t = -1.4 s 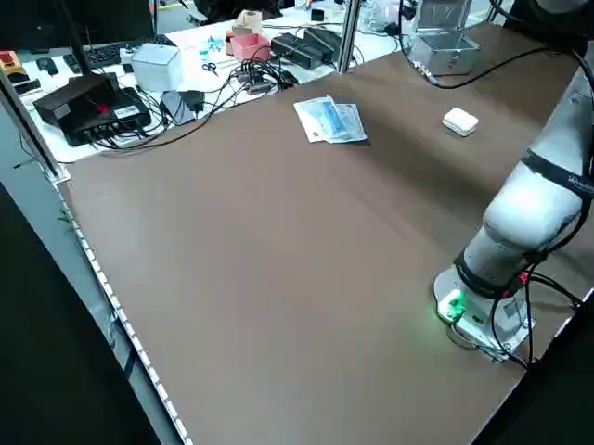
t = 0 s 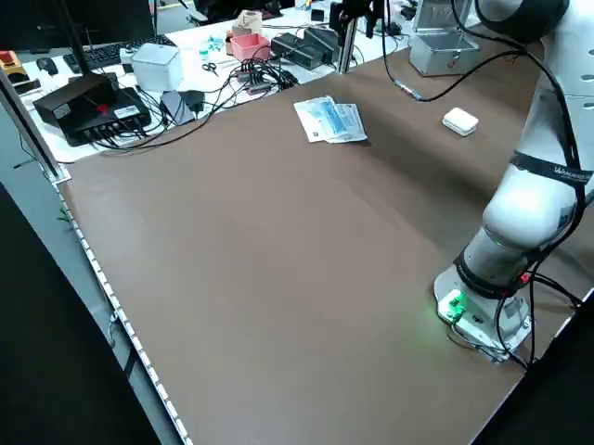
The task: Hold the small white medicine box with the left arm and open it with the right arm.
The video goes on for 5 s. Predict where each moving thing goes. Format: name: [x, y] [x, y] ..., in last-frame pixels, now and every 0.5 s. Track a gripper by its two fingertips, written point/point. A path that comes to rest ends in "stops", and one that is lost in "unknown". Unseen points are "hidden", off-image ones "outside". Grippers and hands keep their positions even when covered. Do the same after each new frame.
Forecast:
left gripper: [341, 45]/[369, 38] [351, 44]/[380, 37] [362, 44]/[391, 37] [373, 44]/[402, 37] [392, 61]/[419, 52] [411, 78]/[436, 66] [429, 94]/[452, 80] [436, 106]/[458, 91] [443, 117]/[465, 101] [450, 126]/[470, 110] [454, 130]/[473, 114]
right gripper: outside outside outside outside outside outside [498, 72]/[512, 78] [493, 80]/[507, 87] [488, 88]/[503, 96] [482, 95]/[497, 104] [473, 101]/[489, 110]

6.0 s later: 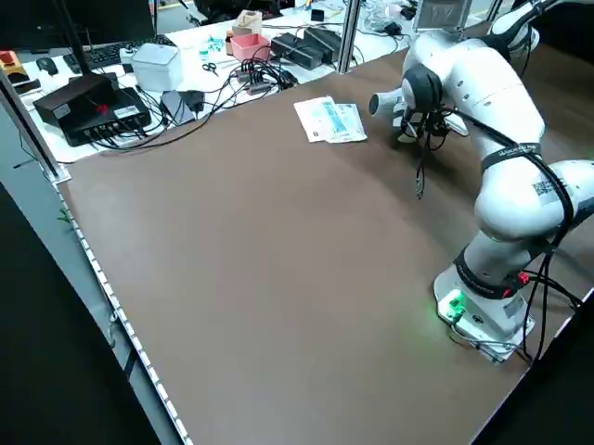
left gripper: [455, 129]/[471, 117] [455, 129]/[471, 117] [455, 129]/[471, 117] [455, 129]/[471, 117] [454, 129]/[472, 116] [454, 130]/[473, 116] [453, 130]/[473, 114] [443, 128]/[466, 111] [423, 116]/[447, 101] [403, 104]/[428, 92] [395, 101]/[419, 90]
right gripper: [465, 110]/[480, 120] [465, 112]/[478, 121] [465, 114]/[476, 121] [466, 114]/[474, 120] [465, 113]/[472, 118] [463, 112]/[470, 116] [461, 110]/[468, 115] [459, 112]/[466, 116] [457, 121]/[463, 122] [455, 129]/[460, 128] [453, 131]/[457, 131]

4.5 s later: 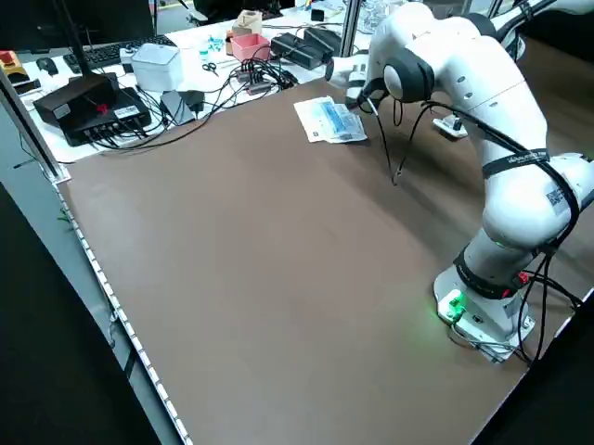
left gripper: [402, 103]/[427, 91] [394, 101]/[419, 90] [386, 100]/[411, 89] [370, 94]/[395, 85] [348, 84]/[375, 80] [332, 81]/[362, 73] [323, 77]/[356, 65] [319, 67]/[352, 57] [316, 54]/[346, 45] [317, 43]/[348, 35] [323, 35]/[352, 27]
right gripper: [455, 130]/[459, 129] [452, 131]/[457, 131] [450, 133]/[455, 133] [450, 115]/[455, 115] [451, 83]/[457, 85] [454, 57]/[461, 59] [460, 32]/[468, 34] [467, 15]/[475, 18] outside outside outside

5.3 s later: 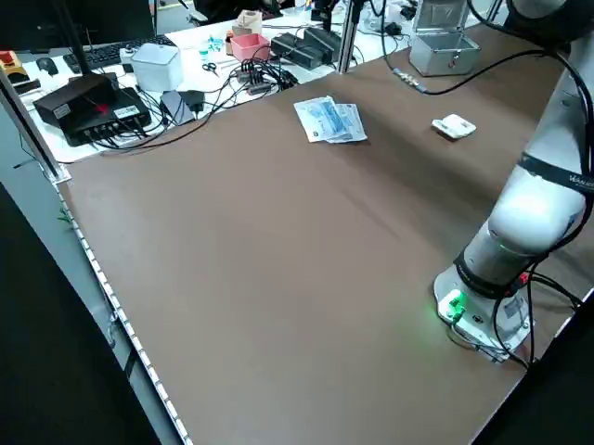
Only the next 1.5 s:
left gripper: [328, 32]/[355, 23] [330, 27]/[358, 21] [330, 17]/[359, 11] [329, 7]/[358, 2]

